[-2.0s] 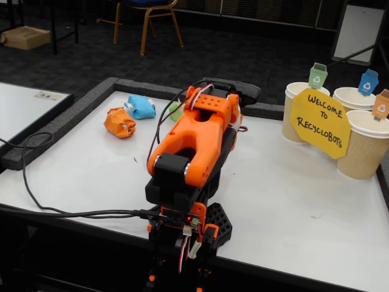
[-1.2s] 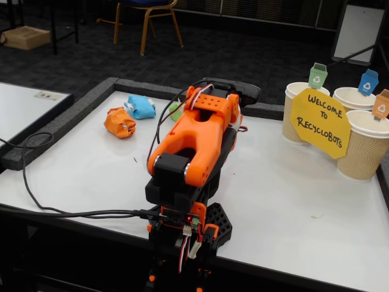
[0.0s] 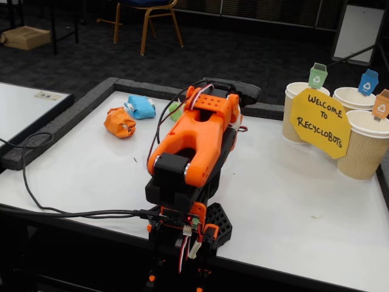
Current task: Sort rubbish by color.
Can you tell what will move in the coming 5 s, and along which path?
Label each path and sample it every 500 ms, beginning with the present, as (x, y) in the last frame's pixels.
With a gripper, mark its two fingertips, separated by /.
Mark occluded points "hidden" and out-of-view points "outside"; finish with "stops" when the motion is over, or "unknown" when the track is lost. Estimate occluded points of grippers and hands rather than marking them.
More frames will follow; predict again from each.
gripper: (225, 159)/(225, 159) (225, 159)/(225, 159) (225, 159)/(225, 159) (225, 159)/(225, 159) (225, 159)/(225, 159) (224, 159)/(224, 159) (220, 158)/(220, 158) (223, 150)/(223, 149) (236, 93)/(238, 89) (195, 75)/(195, 70) (165, 73)/(164, 68)

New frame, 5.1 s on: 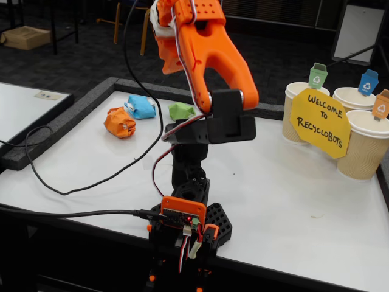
green crumpled paper: (181, 111) (181, 111) (181, 111) (181, 111) (181, 111) (179, 112) (180, 109) (185, 103) (190, 94) (194, 72) (202, 54)
gripper: (165, 73)/(164, 68) (166, 65)/(166, 60) (171, 61)/(170, 56) (183, 71)/(182, 66) (193, 107)/(193, 103) (191, 119)/(191, 110) (188, 121)/(188, 117) (188, 115)/(188, 114) (204, 96)/(204, 95) (212, 79)/(212, 78) (213, 58)/(213, 57)

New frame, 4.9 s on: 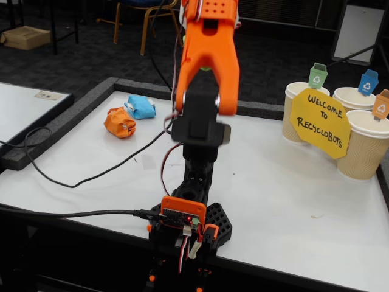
green crumpled paper: (198, 54) (222, 58) (250, 62) (273, 52) (280, 35) (285, 39) (299, 56) (314, 78) (314, 73) (308, 70) (311, 74)
gripper: (212, 61)/(212, 59) (224, 61)/(224, 60) (258, 70)/(259, 69) (279, 55)/(280, 53) (282, 46)/(283, 44) (286, 52)/(287, 50) (304, 64)/(305, 63) (320, 86)/(321, 85) (316, 69)/(316, 68) (313, 76)/(314, 75) (317, 75)/(321, 68)

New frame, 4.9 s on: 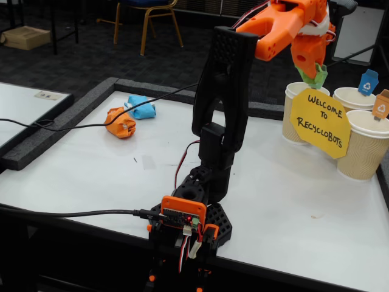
gripper: (317, 74)/(318, 72) (317, 75)/(324, 64) (309, 80)/(309, 80) (299, 75)/(299, 75) (285, 61)/(285, 61) (282, 30)/(282, 30) (276, 26)/(276, 26) (237, 40)/(237, 40) (186, 46)/(186, 46) (170, 50)/(170, 50) (163, 70)/(163, 70)

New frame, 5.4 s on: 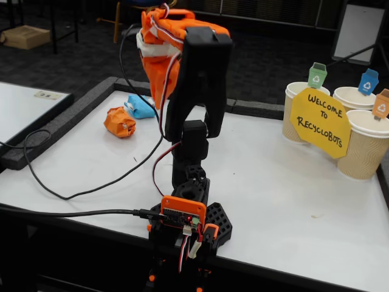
blue crumpled paper: (140, 107) (138, 106) (137, 105) (136, 105) (140, 104) (145, 105) (150, 92) (154, 65) (159, 33) (171, 24) (204, 23)
gripper: (158, 110)/(158, 109) (151, 108)/(151, 107) (149, 113)/(146, 100) (150, 114)/(147, 103) (151, 112)/(150, 108) (161, 113)/(160, 110) (170, 115)/(169, 112) (170, 65)/(169, 61) (175, 53)/(175, 48) (189, 37)/(189, 30) (221, 37)/(222, 31)

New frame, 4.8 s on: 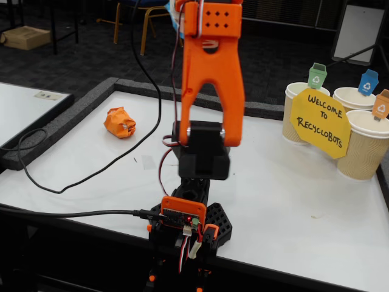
blue crumpled paper: (184, 21) (236, 27) (258, 28) (278, 28) (295, 27) (314, 29) (338, 40) (351, 53) (361, 66) (370, 80) (373, 77)
gripper: (205, 36)/(206, 29) (244, 41)/(246, 34) (269, 47)/(272, 40) (277, 49)/(280, 43) (293, 52)/(296, 46) (316, 39)/(319, 33) (341, 50)/(344, 45) (357, 68)/(360, 64) (362, 86)/(365, 82) (366, 89)/(374, 77) (363, 92)/(375, 76)

